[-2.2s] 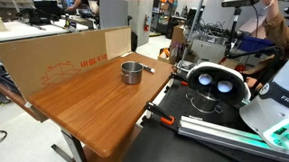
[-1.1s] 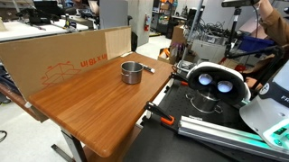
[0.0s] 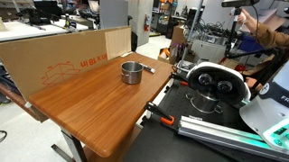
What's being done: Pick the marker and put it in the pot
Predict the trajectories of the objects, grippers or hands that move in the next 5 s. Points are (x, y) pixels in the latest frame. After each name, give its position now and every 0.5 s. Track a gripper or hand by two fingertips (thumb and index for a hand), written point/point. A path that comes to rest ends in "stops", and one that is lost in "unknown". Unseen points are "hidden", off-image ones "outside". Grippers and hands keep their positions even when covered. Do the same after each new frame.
black and white marker: (146, 67) (146, 67) (146, 67) (146, 67) (146, 67) (146, 67) (146, 67) (146, 67) (146, 67) (144, 66) (142, 58)
human hand: (240, 12)/(235, 16) (236, 24)/(230, 29) (232, 37)/(224, 41) (230, 47)/(223, 51) (229, 57)/(223, 60) (229, 60)/(223, 65) (230, 63)/(225, 67) (231, 64)/(225, 67) (232, 63)/(226, 67) (234, 54)/(228, 58) (237, 42)/(231, 47)
gripper: outside (179, 3)/outside (167, 20)/(156, 18) (160, 30)/(148, 30) (155, 44)/(145, 45) (151, 53)/(141, 56) (149, 60)/(139, 64) (147, 64)/(138, 68) (143, 66)/(139, 67) (139, 65)/(137, 66) (137, 56)/(134, 57)

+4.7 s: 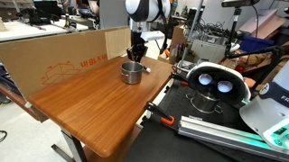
black and white marker: (143, 66) (142, 53) (142, 40) (133, 45) (128, 55) (128, 65) (128, 66) (127, 67) (131, 66) (128, 67) (130, 66)
human hand: (235, 50)/(229, 54) (237, 40)/(231, 46) (236, 40)/(231, 46) (238, 47)/(232, 52) (241, 53)/(234, 59) (241, 54)/(234, 60) (240, 53)/(232, 59) (241, 44)/(233, 50) (243, 29)/(235, 36) (243, 26)/(235, 33) (243, 32)/(235, 39)
gripper: (138, 64)/(135, 65) (138, 49)/(135, 50) (136, 34)/(133, 34) (126, 39)/(123, 39) (122, 47)/(118, 48) (124, 60)/(120, 62) (128, 58)/(119, 62) (127, 57)/(114, 61) (121, 50)/(106, 54) (121, 51)/(105, 51) (123, 49)/(108, 48)

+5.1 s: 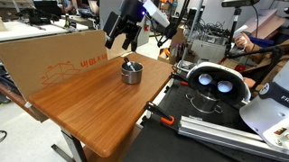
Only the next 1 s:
human hand: (243, 33)/(235, 41) (246, 66)/(240, 71) (246, 67)/(240, 72)

